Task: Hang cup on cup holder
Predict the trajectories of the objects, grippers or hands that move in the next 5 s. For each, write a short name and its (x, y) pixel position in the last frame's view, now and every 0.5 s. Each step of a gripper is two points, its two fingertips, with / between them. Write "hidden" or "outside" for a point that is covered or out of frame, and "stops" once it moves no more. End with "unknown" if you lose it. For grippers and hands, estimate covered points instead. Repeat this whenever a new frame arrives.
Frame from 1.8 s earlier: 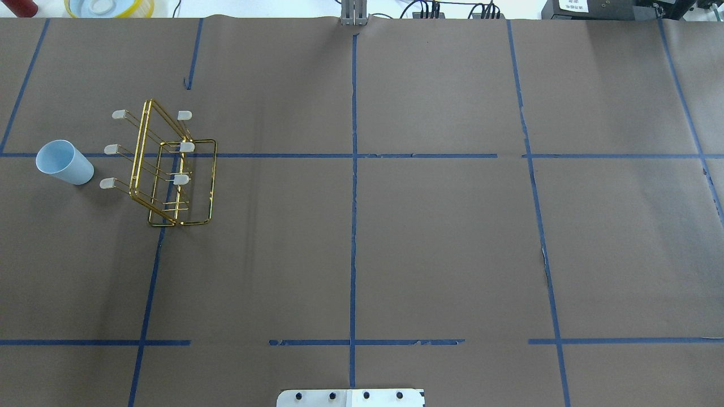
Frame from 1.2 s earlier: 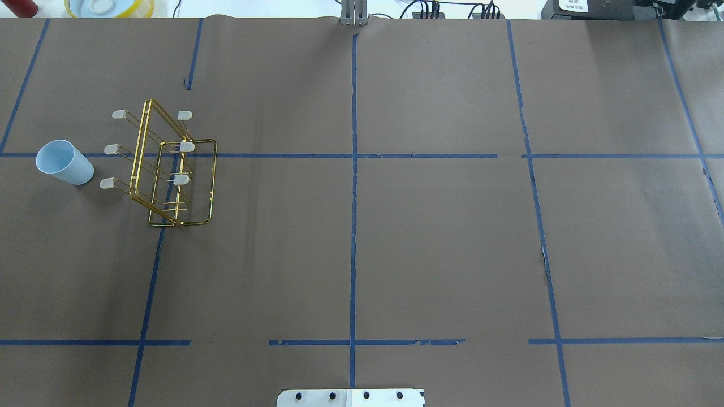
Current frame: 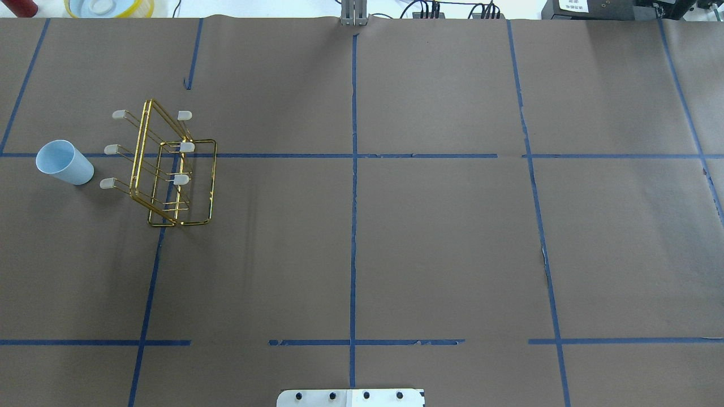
robot's left gripper: outside outside/(31, 164) (15, 186)/(65, 175) (23, 176)/(68, 162) (27, 179)/(73, 169) (30, 180)/(76, 171) (38, 171)/(84, 162) (47, 173)/(90, 162) stops

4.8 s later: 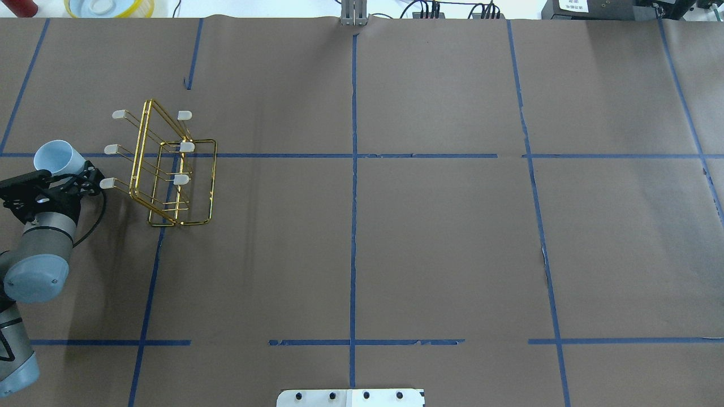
light blue cup: (62, 163) (62, 163) (61, 163) (57, 156) (18, 140) (8, 134) (3, 130) (7, 114) (5, 105) (10, 108) (27, 117)
robot's left gripper: (48, 176)/(90, 166) (53, 173)/(95, 163) (47, 171)/(89, 160) (51, 161)/(81, 152) (15, 144)/(43, 134) outside outside (14, 119)/outside (24, 110)/outside (33, 112)/outside (55, 115)/(16, 98)

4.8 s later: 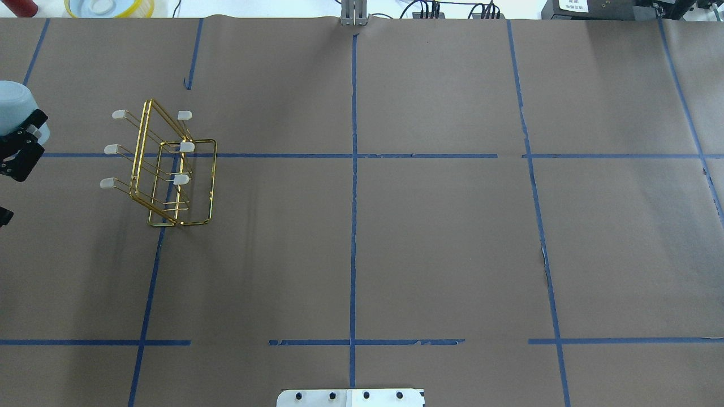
light blue cup: (19, 112) (43, 126) (73, 138) (84, 145) (90, 150) (96, 156) (104, 167) (112, 179) (121, 192) stops
robot's left gripper: (47, 111)/(7, 91) (72, 122)/(35, 111) (104, 132)/(68, 123) (117, 142)/(82, 133) (124, 149)/(89, 139) (124, 152)/(90, 142) (124, 154)/(90, 145) (127, 161)/(80, 147) (100, 165)/(49, 142) (74, 155)/(19, 111) (38, 133)/outside

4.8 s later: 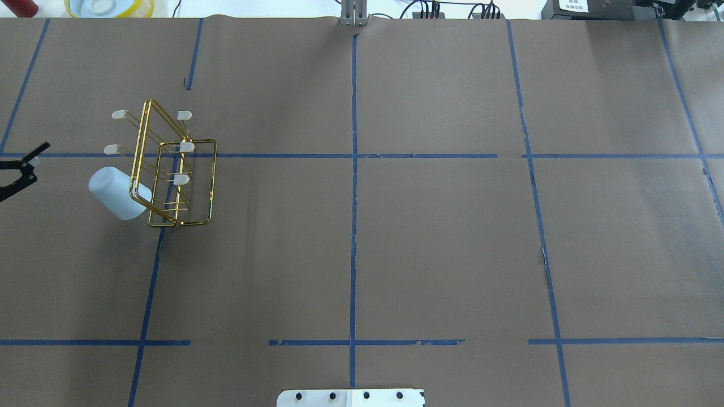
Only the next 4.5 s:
robot's left gripper: (50, 140)/outside (13, 111)/outside outside outside outside outside outside outside stops

